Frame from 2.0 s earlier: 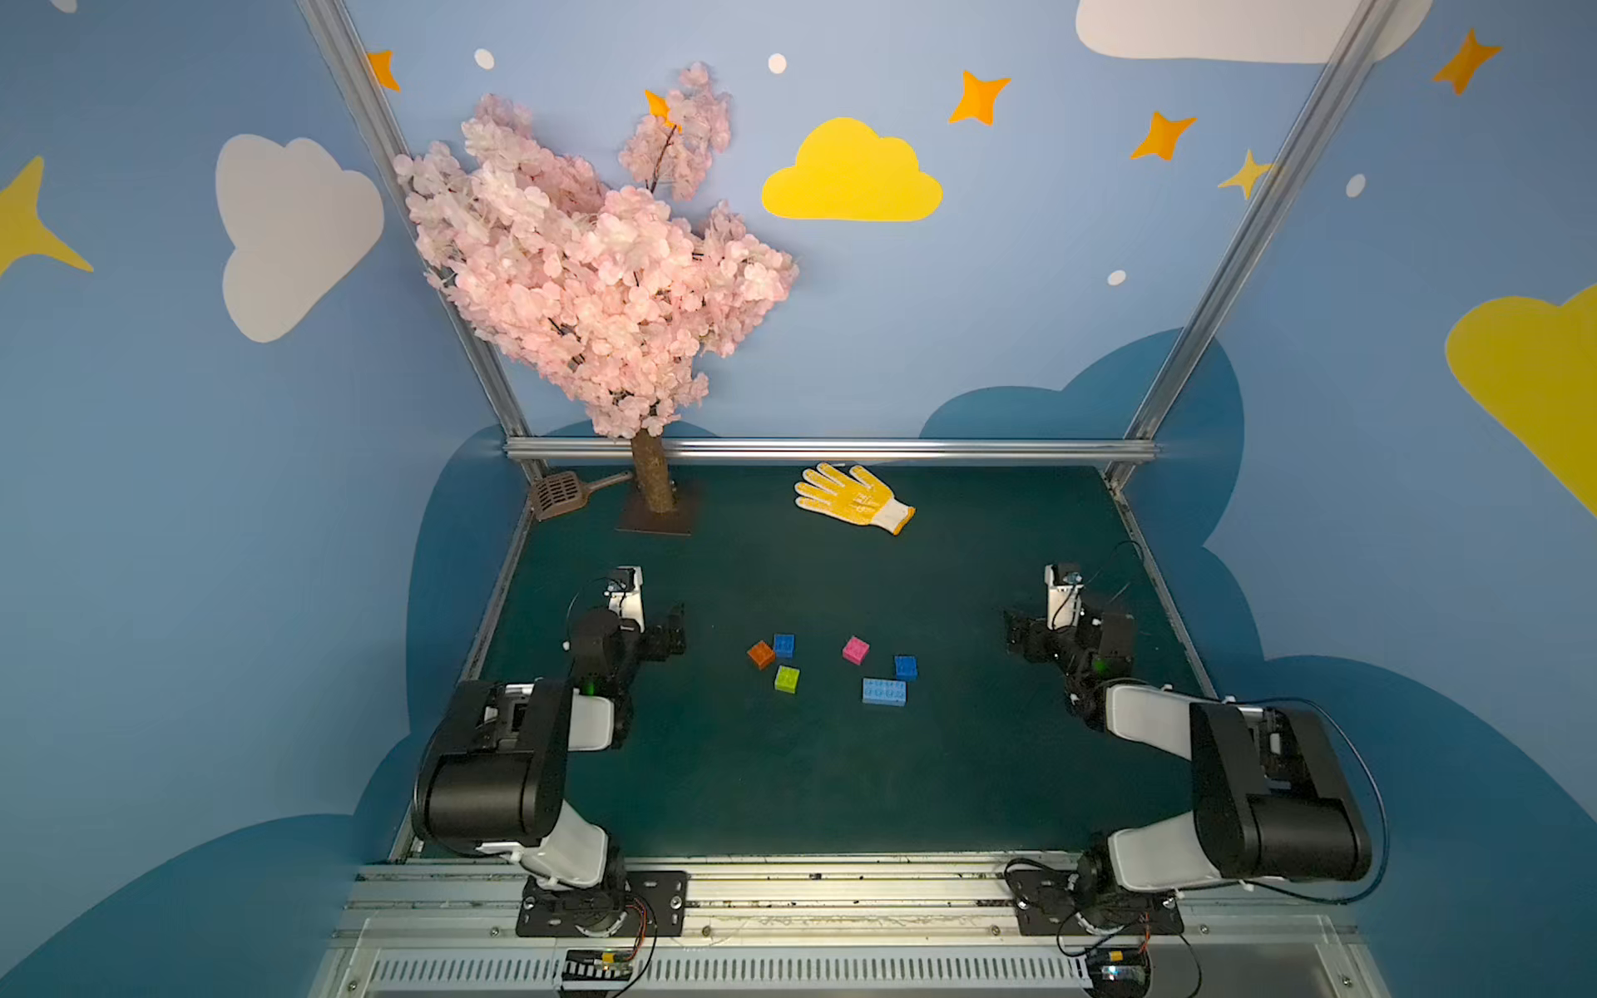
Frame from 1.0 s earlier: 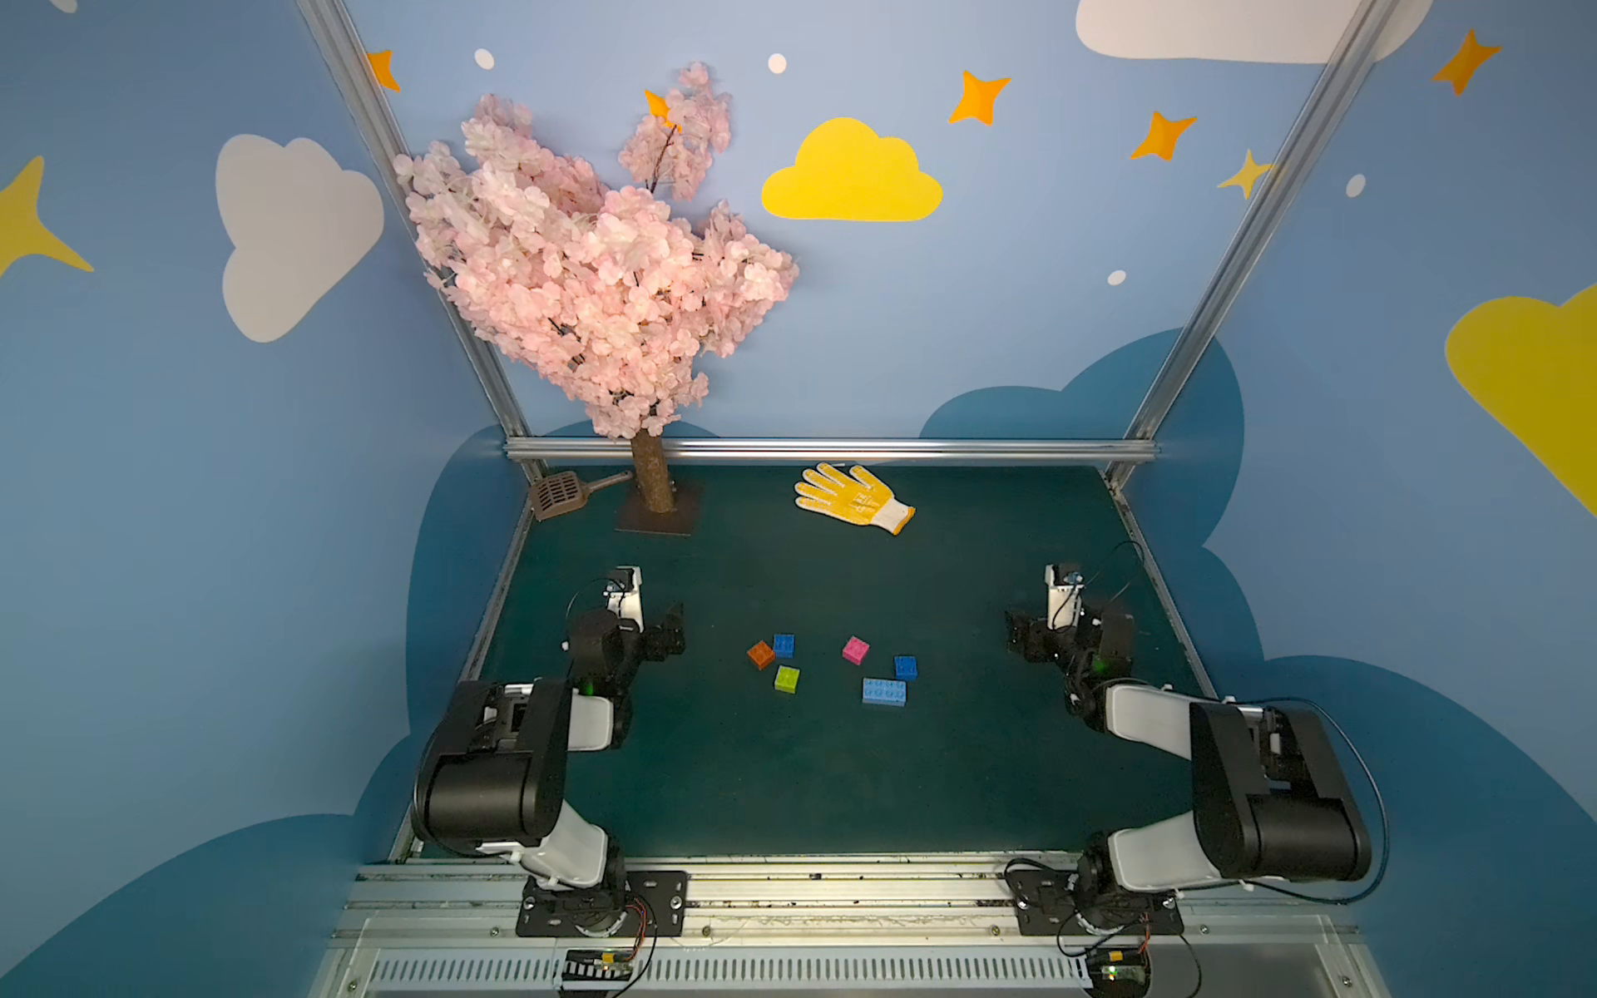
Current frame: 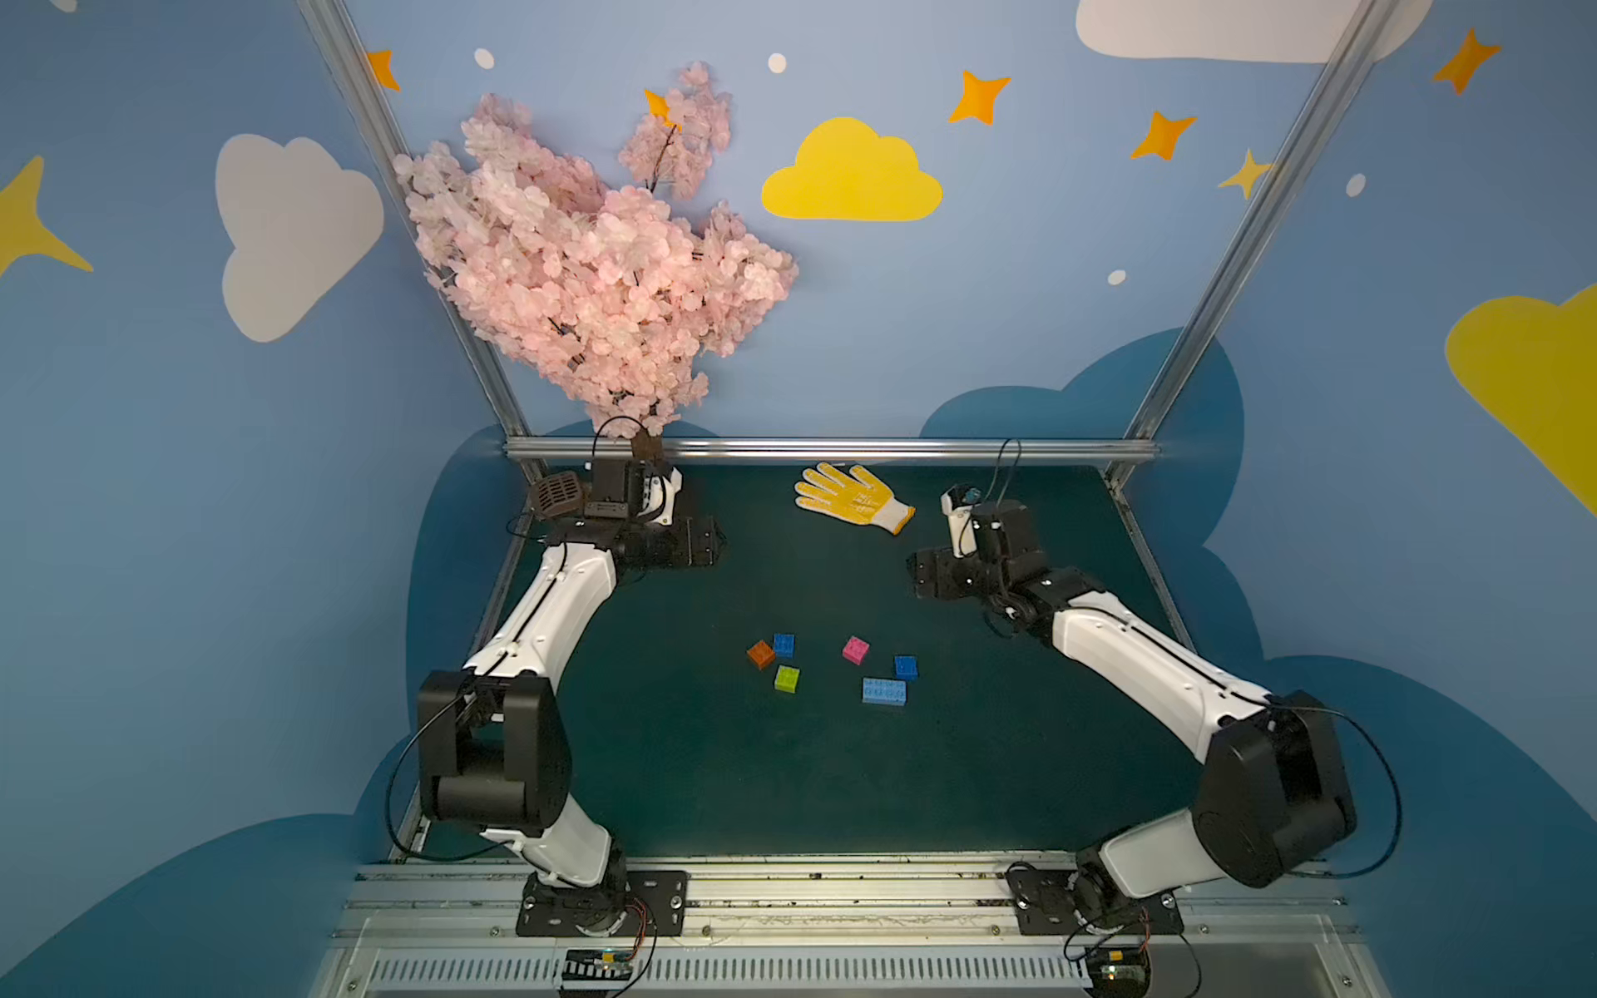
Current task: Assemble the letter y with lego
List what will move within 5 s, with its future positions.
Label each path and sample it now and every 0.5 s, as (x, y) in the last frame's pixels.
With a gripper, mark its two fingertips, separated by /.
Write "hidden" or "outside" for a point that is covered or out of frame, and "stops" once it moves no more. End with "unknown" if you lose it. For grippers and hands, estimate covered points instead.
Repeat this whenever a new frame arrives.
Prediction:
pink lego brick: (856, 649) (856, 649) (856, 649) (856, 649) (856, 649) (854, 652) (855, 655) (856, 659) (873, 674) (888, 724) (879, 709)
left gripper: (716, 526)/(716, 559) (695, 534)/(700, 564) (684, 535)/(691, 565) (686, 540)/(691, 571) stops
right gripper: (911, 559)/(916, 594) (863, 559)/(868, 594) (841, 560)/(849, 593) (841, 591)/(875, 611) (836, 616)/(883, 629) (836, 633)/(878, 642) (840, 643)/(873, 648) (843, 651)/(871, 651) (861, 671)/(886, 664) (876, 721)/(901, 714) (867, 707)/(892, 699)

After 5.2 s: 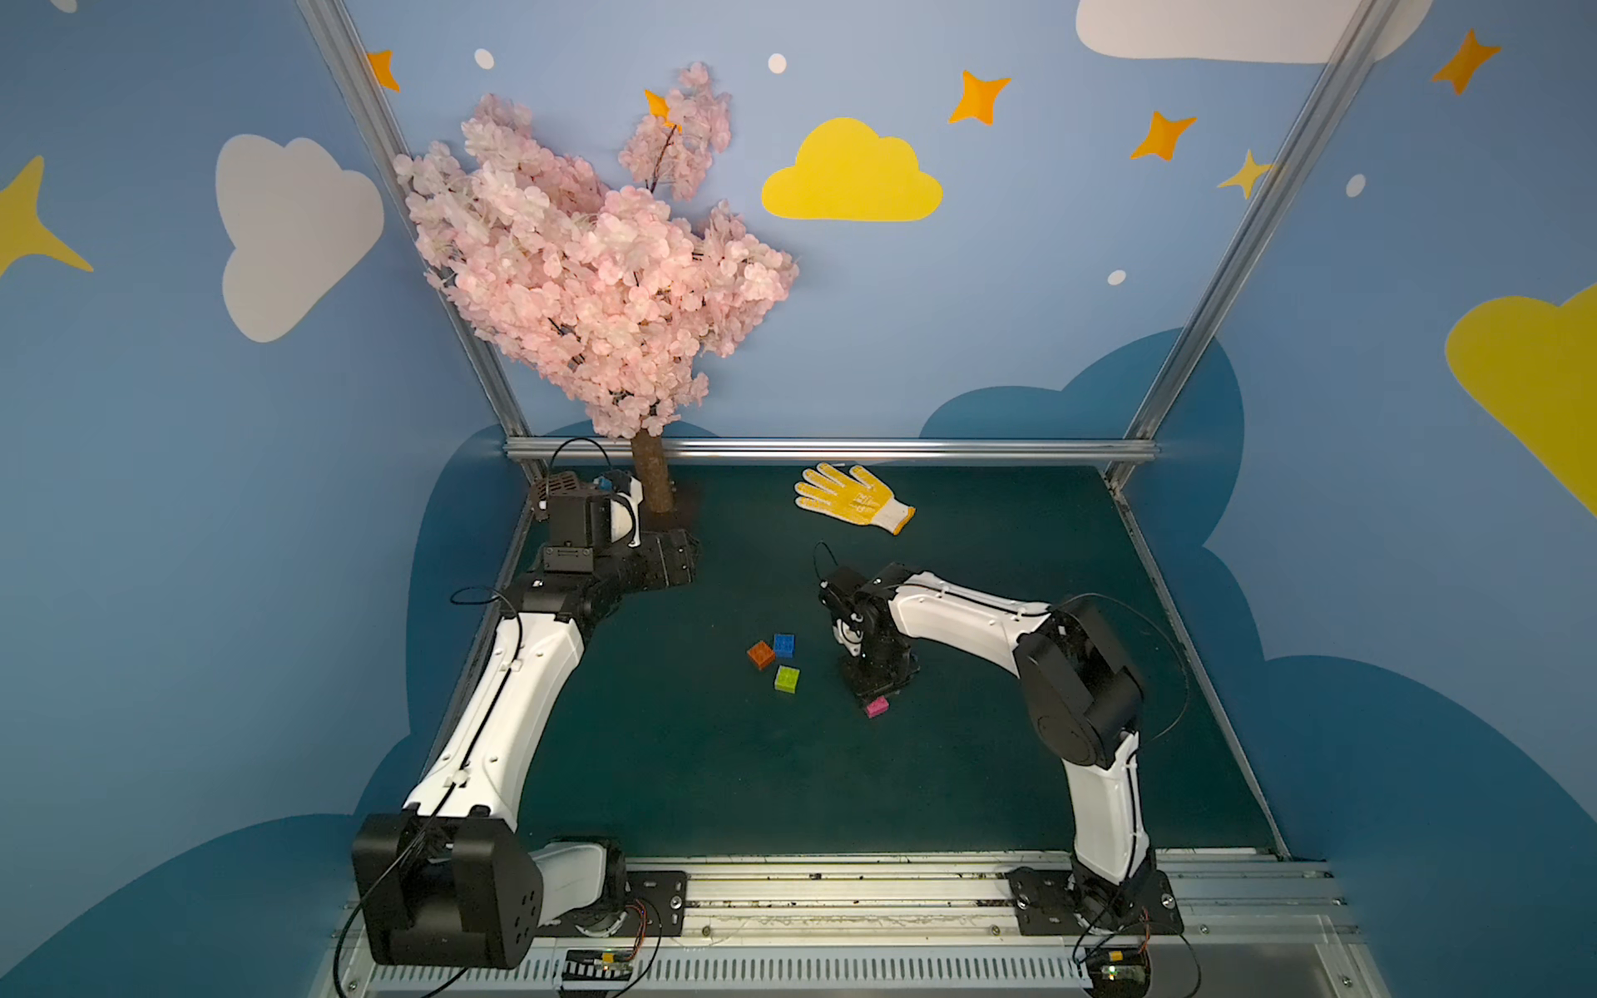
pink lego brick: (876, 704) (860, 658) (863, 649) (866, 657) stops
right gripper: (863, 701)/(888, 694) (849, 654)/(872, 653) (855, 642)/(872, 648) (860, 650)/(872, 660) (861, 656)/(871, 669) stops

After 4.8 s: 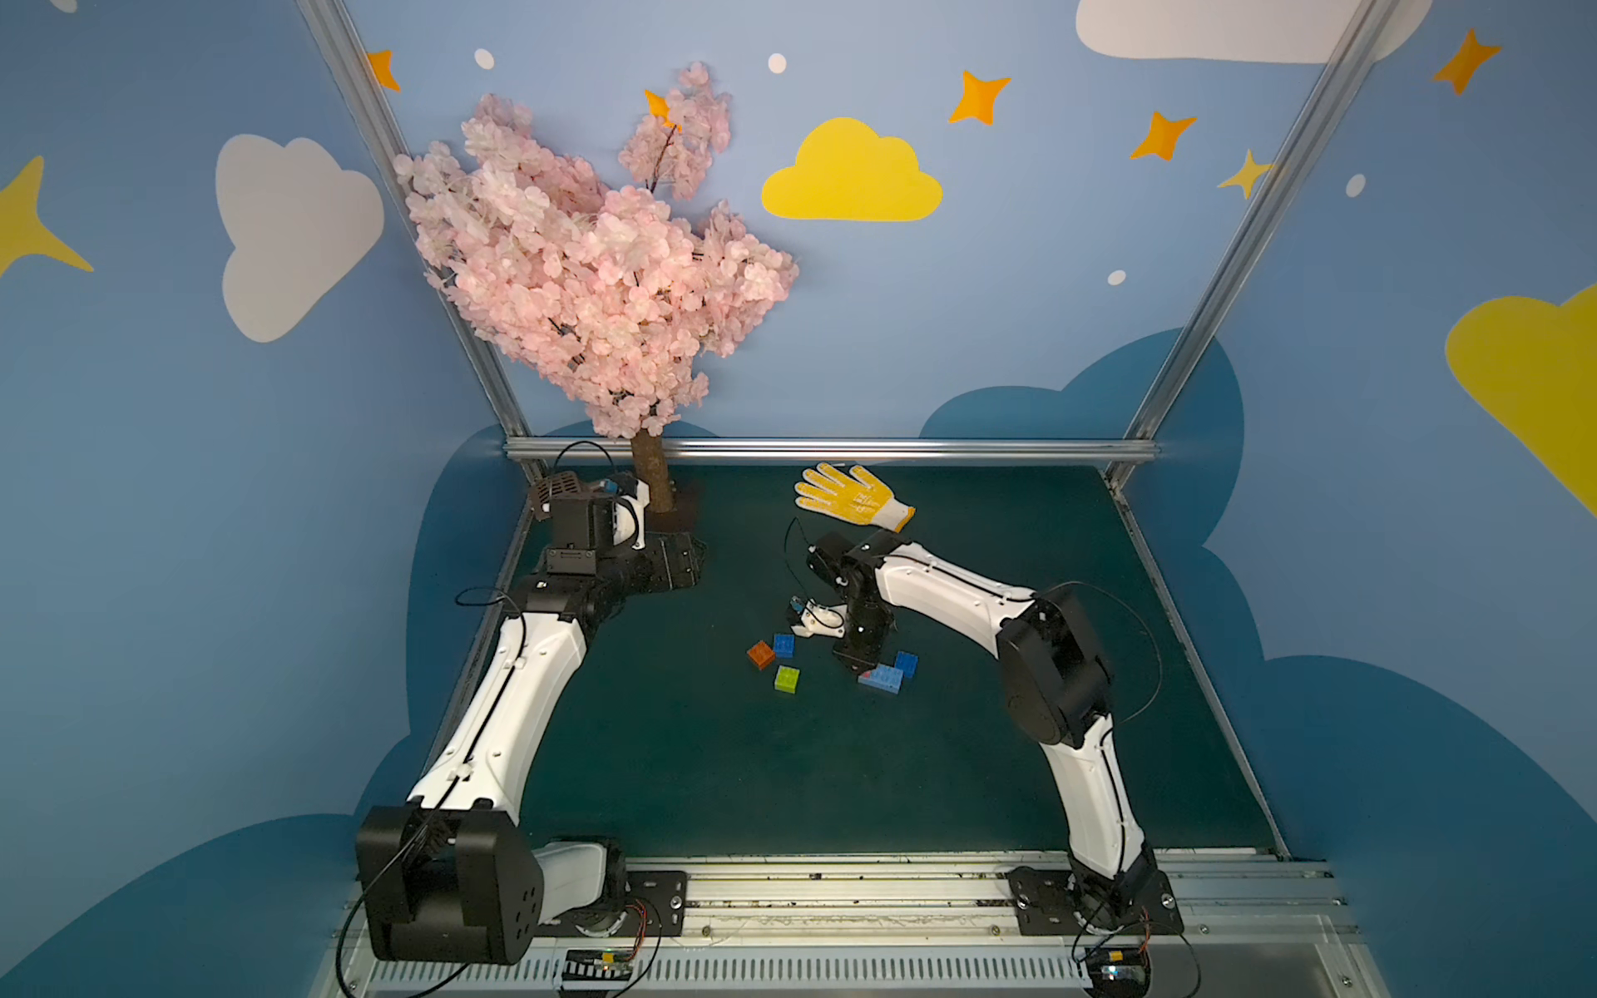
right gripper: (856, 656)/(863, 671) (856, 656)/(863, 671) (851, 656)/(868, 671) (851, 642)/(882, 660) (890, 634)/(937, 624) (891, 640)/(939, 640) (894, 651)/(933, 652) (896, 656)/(926, 656) (908, 654)/(936, 646) stops

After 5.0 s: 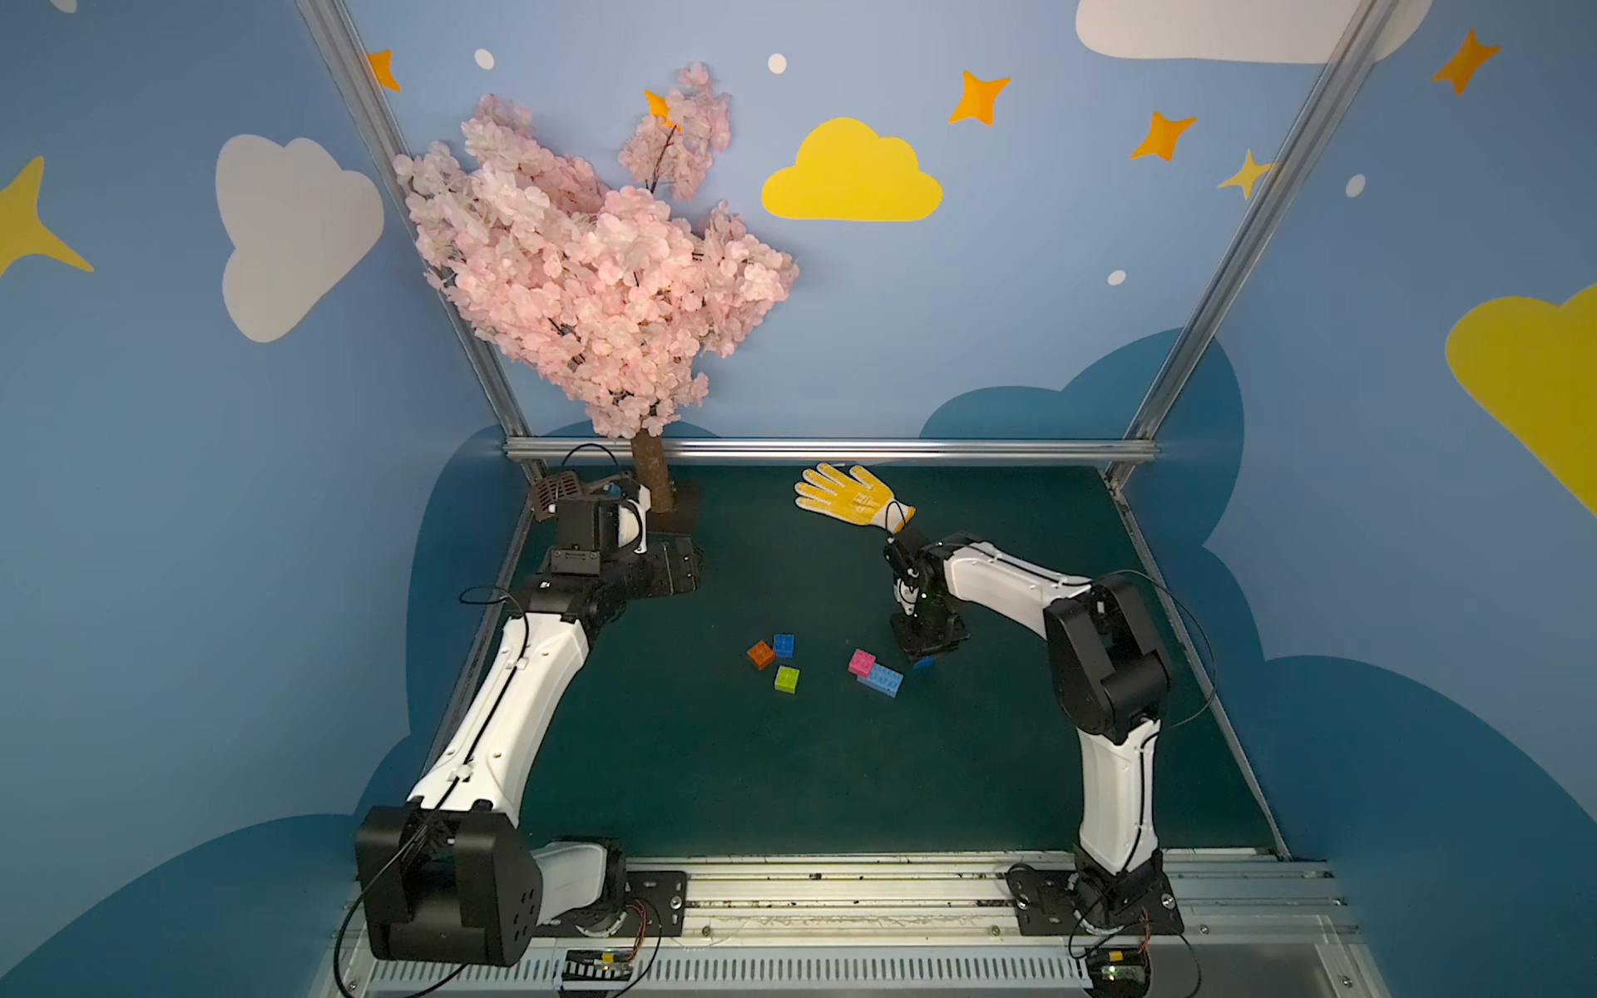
right gripper: (908, 654)/(936, 646) (913, 661)/(938, 654) (905, 669)/(920, 677) (898, 671)/(911, 686) (893, 671)/(906, 688) stops

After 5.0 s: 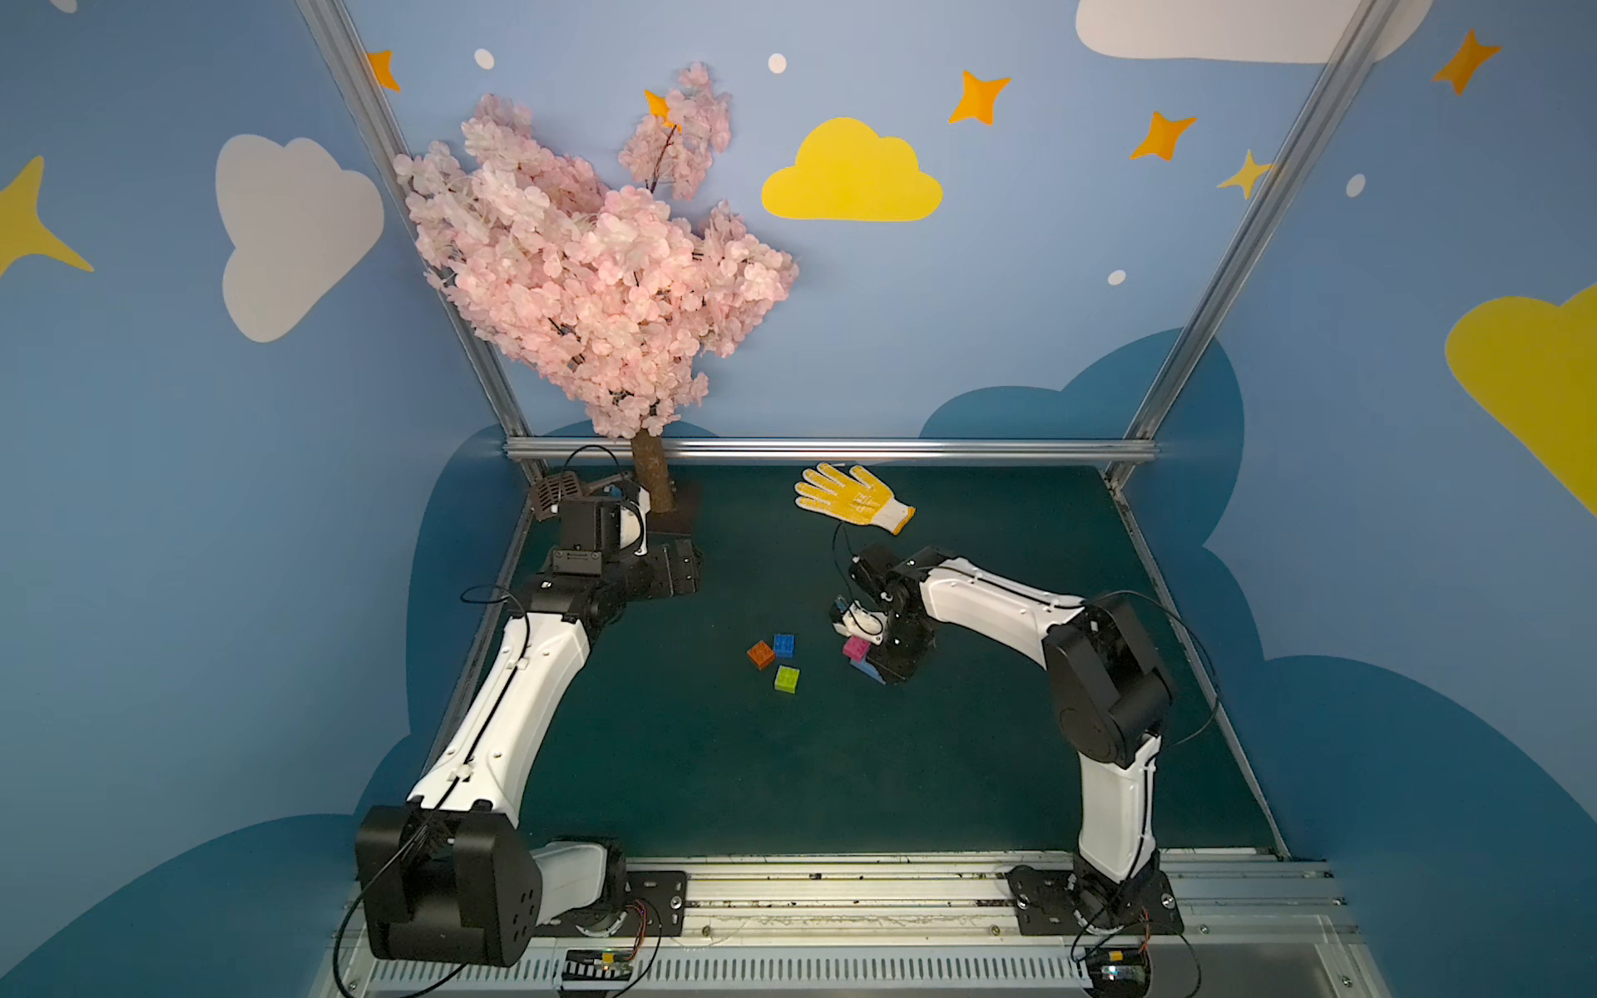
long light blue lego brick: (871, 666) (861, 644) (861, 644) (859, 642) (861, 646) (861, 644) (864, 642) (890, 631) (933, 618) stops
small dark blue lego brick: hidden hidden hidden hidden (881, 649) (881, 649) (883, 645) (906, 635) (947, 618) stops
left gripper: (696, 551)/(699, 589) (701, 549)/(706, 586) (684, 541)/(694, 576) (691, 545)/(700, 581) (726, 566)/(728, 603) (748, 588)/(748, 626) (772, 614)/(769, 649) (800, 640)/(794, 674) (809, 669)/(791, 686) (816, 690)/(789, 686) (843, 705)/(816, 697)
right gripper: (886, 661)/(898, 679) (873, 639)/(886, 656) (873, 639)/(886, 656) (868, 634)/(884, 651) (855, 628)/(875, 641) (851, 635)/(869, 650) (853, 635)/(871, 647) (877, 627)/(898, 631) (919, 616)/(942, 611) stops

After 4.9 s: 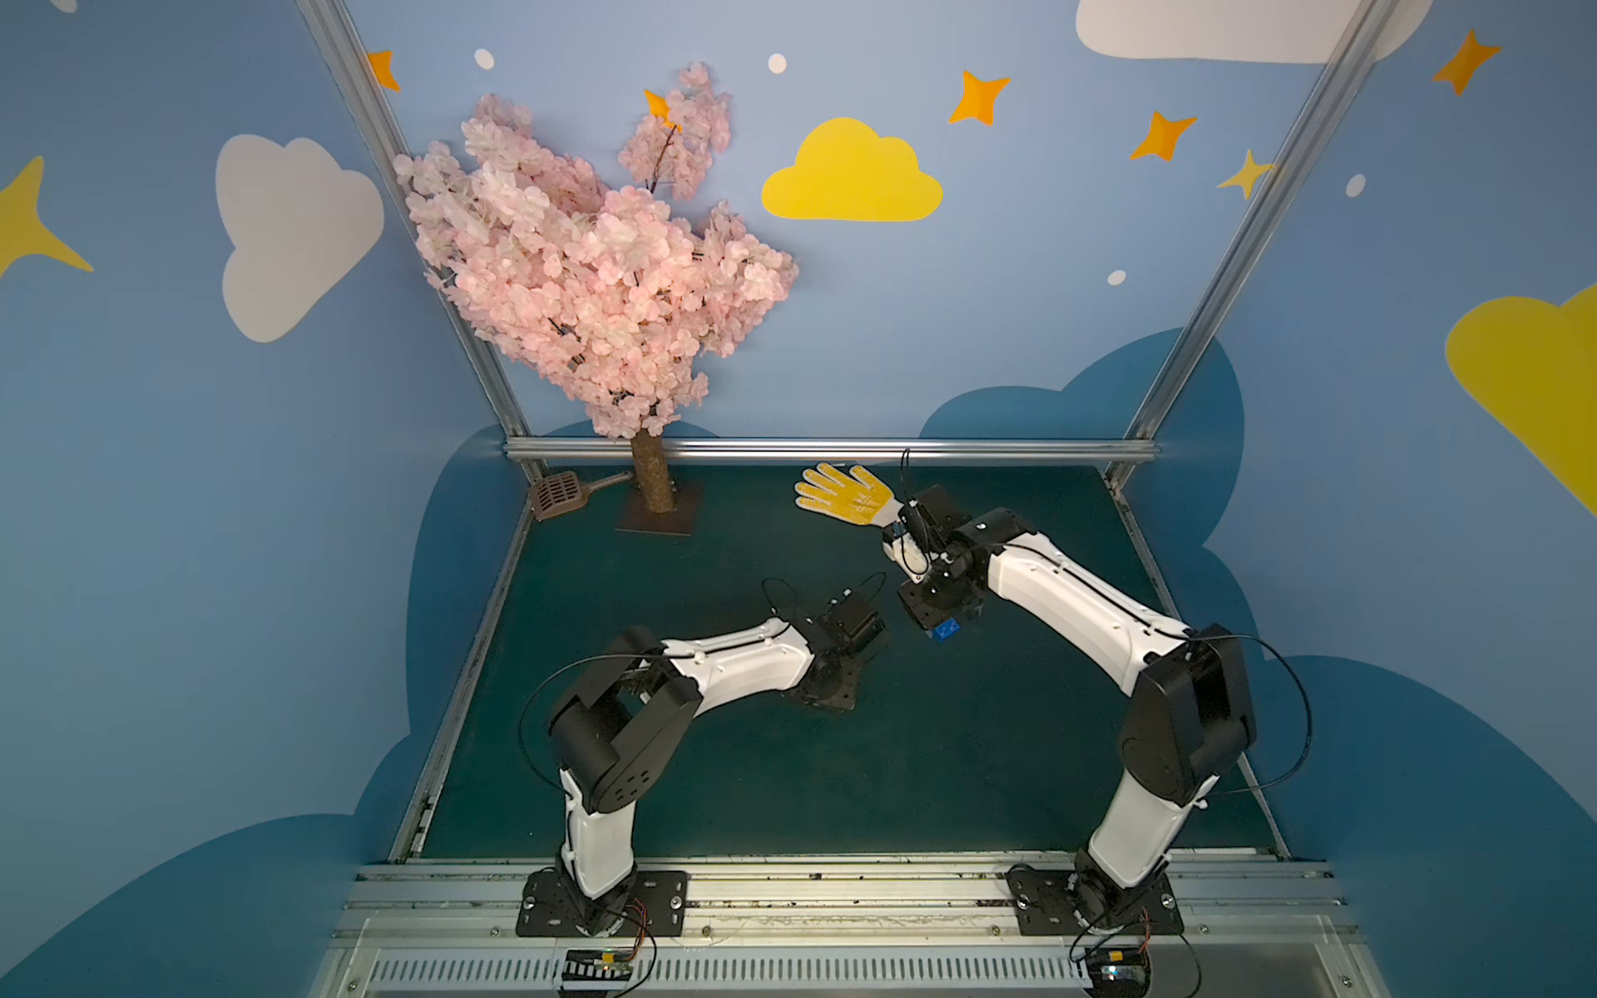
pink lego brick: hidden hidden hidden (863, 616) (832, 660) (815, 685) stops
long light blue lego brick: (931, 624) (933, 626) (933, 626) (883, 639) (854, 676) (838, 697) stops
small dark blue lego brick: (946, 626) (951, 629) (948, 629) (908, 646) (879, 674) (862, 690) stops
left gripper: (843, 704)/(816, 696) (843, 711)/(814, 704) (851, 711)/(808, 706) (726, 579)/(736, 619) (703, 590)/(712, 630) (691, 596)/(699, 637) stops
right gripper: (918, 621)/(941, 616) (921, 624)/(943, 619) (921, 624)/(943, 619) (873, 636)/(893, 649) (851, 666)/(858, 685) (838, 682)/(838, 705) stops

